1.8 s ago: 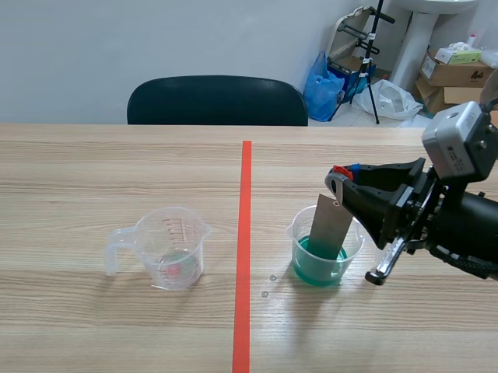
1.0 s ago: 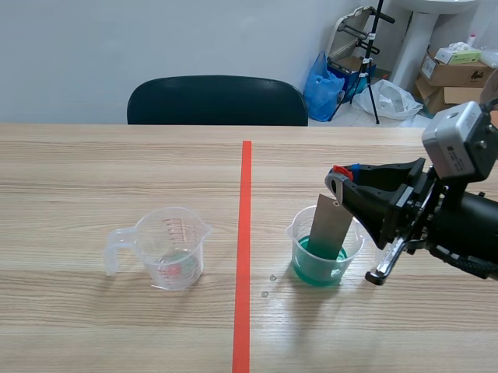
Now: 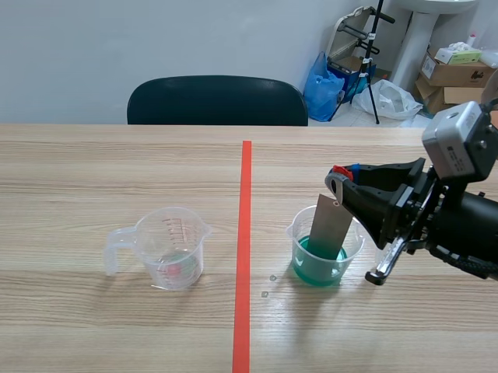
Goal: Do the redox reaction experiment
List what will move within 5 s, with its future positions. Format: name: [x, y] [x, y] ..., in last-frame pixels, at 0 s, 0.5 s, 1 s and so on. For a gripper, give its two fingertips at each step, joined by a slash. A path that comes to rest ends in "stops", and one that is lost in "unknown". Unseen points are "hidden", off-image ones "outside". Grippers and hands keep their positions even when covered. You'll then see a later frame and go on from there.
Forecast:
robot's right gripper: [338, 176]/[339, 175] [338, 176]/[339, 175] [338, 176]/[339, 175] [338, 176]/[339, 175] [338, 176]/[339, 175] [338, 176]/[339, 175] [338, 176]/[339, 175] [338, 178]/[339, 177] [338, 178]/[339, 177] [342, 176]/[343, 175] [347, 156]/[348, 155]

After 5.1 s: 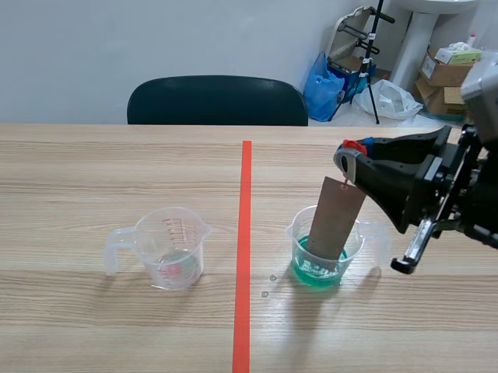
metal plate with red clip: [335, 218] [350, 181] [352, 170] [352, 166] stops
robot's right gripper: [350, 148]/[352, 146] [368, 100]/[369, 99] [376, 74]/[378, 73] [369, 72]/[371, 70] stops

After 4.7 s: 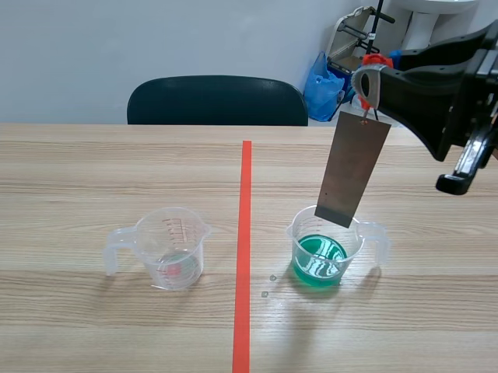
robot's left gripper: outside outside outside outside outside [173, 215]/[173, 215] [257, 206]/[257, 206] [272, 207]/[272, 207] [281, 207]/[281, 207] [279, 207]/[279, 207] [142, 192]/[142, 192]

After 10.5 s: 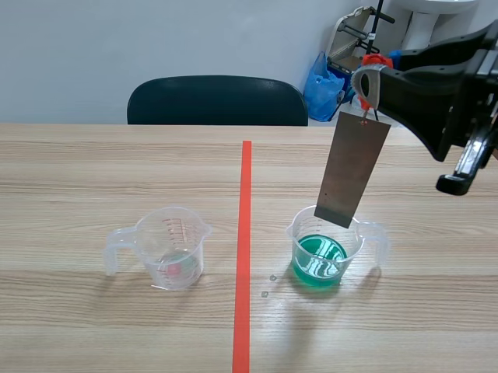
metal plate with red clip: [353, 162] [353, 162] [353, 162] [346, 183] [343, 199] [335, 214] [330, 223] stops
robot's right gripper: [369, 73]/[370, 72] [369, 73]/[370, 72] [369, 74]/[370, 73] [361, 106]/[362, 104] [355, 130]/[356, 128] [343, 159]/[344, 158] [337, 173]/[338, 171] stops

